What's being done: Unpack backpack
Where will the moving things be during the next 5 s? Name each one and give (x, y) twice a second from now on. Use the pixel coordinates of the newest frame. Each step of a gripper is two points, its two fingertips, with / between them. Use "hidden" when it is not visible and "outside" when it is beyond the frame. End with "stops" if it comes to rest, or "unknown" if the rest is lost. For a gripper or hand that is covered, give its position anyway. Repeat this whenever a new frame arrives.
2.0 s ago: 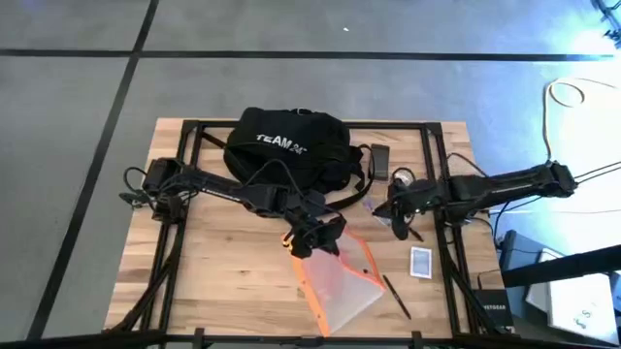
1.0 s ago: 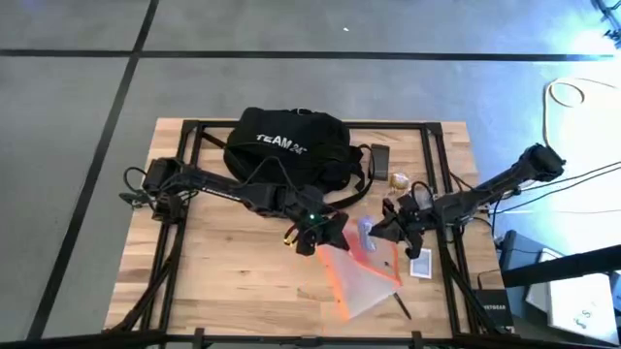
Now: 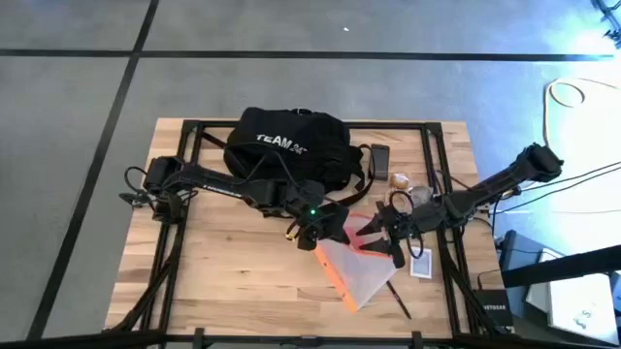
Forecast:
translucent mesh pouch with orange trim: (355, 260) (353, 264) (351, 269) (349, 272) (347, 272) stops
round golden wrapped snack: (400, 181) hidden hidden hidden hidden hidden hidden hidden (358, 234) (357, 240) (356, 250)
right gripper: (355, 234)/(359, 248) (367, 214)/(372, 229) (379, 194)/(384, 210) (388, 181)/(393, 198) (391, 179)/(395, 196) (392, 180)/(395, 195) (386, 187)/(389, 202) (375, 202)/(374, 220) (363, 218)/(359, 237) (351, 230)/(352, 251) (343, 239)/(350, 260)

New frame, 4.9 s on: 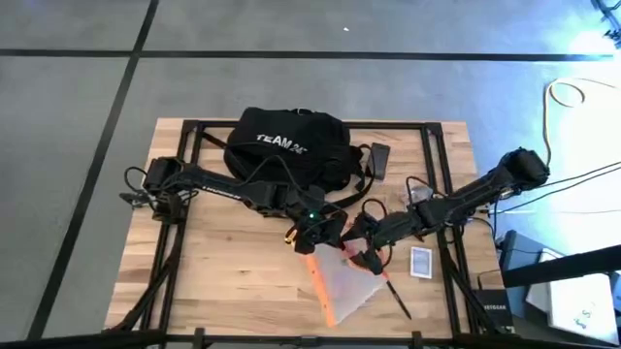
coiled white cable: (402, 198) (402, 198) (402, 198) hidden hidden hidden hidden hidden hidden (362, 249) hidden
right gripper: (342, 238)/(349, 259) (350, 242)/(354, 265) (369, 215)/(367, 238) (381, 200)/(384, 219) (387, 193)/(393, 209) (393, 192)/(396, 206) (394, 195)/(396, 201) (384, 211)/(385, 216) (374, 227)/(375, 231) (363, 241)/(363, 245) (346, 248)/(347, 252)

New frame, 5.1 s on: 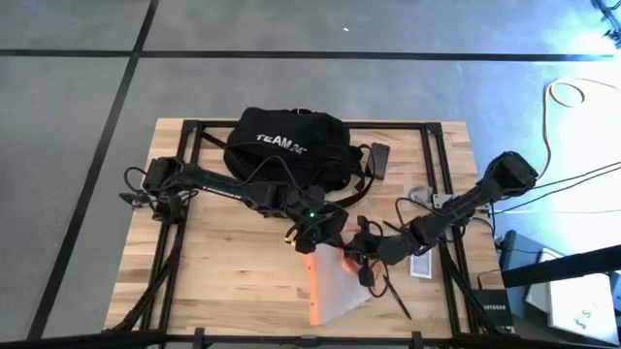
black pen: (402, 233) (402, 233) hidden hidden hidden (402, 233) (402, 233) (397, 226) (384, 233) (371, 241) (363, 245)
right gripper: (343, 249)/(343, 254) (343, 235)/(343, 255) (361, 227)/(361, 249) (378, 221)/(376, 243) (385, 223)/(383, 242) (393, 225)/(390, 241) (397, 228)/(393, 238) (395, 225)/(393, 229) (382, 228)/(381, 232) (370, 231)/(370, 235) (357, 235)/(358, 238)

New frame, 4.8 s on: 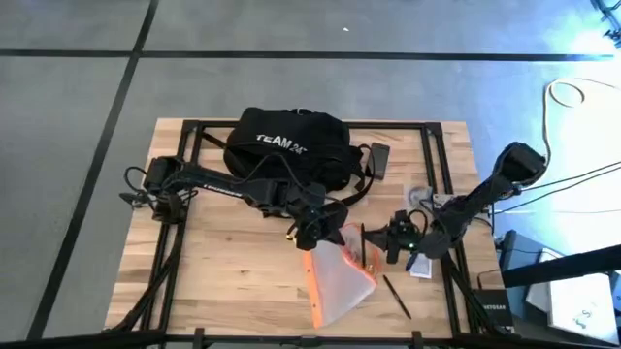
round golden wrapped snack: (365, 263) hidden hidden (357, 246) (356, 246) (357, 246) (358, 251) stops
right gripper: (362, 233)/(363, 237) (350, 238)/(351, 241) (338, 242)/(339, 246) (348, 232)/(347, 245) (382, 229)/(375, 240) (388, 258)/(383, 272) (388, 280)/(383, 292) (390, 287)/(387, 295) (393, 291)/(391, 296) (389, 284)/(387, 288) (374, 263)/(373, 267)

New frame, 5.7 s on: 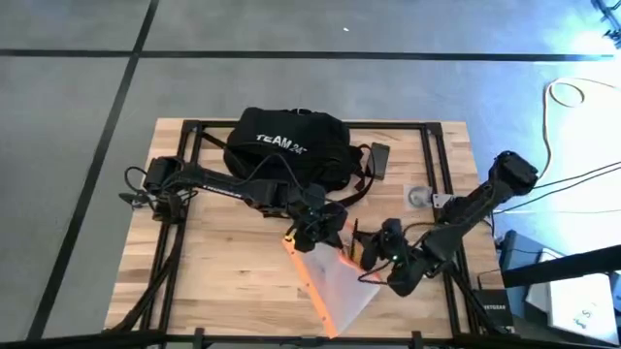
right gripper: (353, 234)/(353, 238) (348, 246)/(348, 250) (343, 255)/(347, 262) (345, 256)/(351, 271) (365, 248)/(366, 268) (395, 237)/(393, 259) (405, 249)/(404, 272) (407, 254)/(410, 277) (412, 252)/(414, 278) (416, 251)/(417, 277) (417, 251)/(417, 277)

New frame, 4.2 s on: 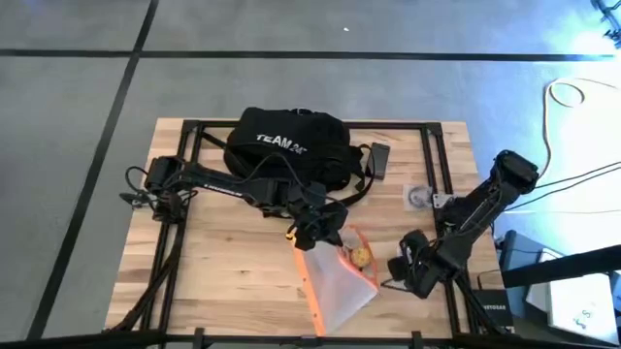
right gripper: (415, 251)/(416, 277) (417, 251)/(417, 277) (417, 252)/(417, 277) (417, 252)/(417, 277) (415, 253)/(417, 275) (413, 251)/(416, 271) (386, 243)/(399, 246) (359, 238)/(375, 235) (344, 237)/(353, 242) (331, 235)/(334, 248) (335, 230)/(337, 248)

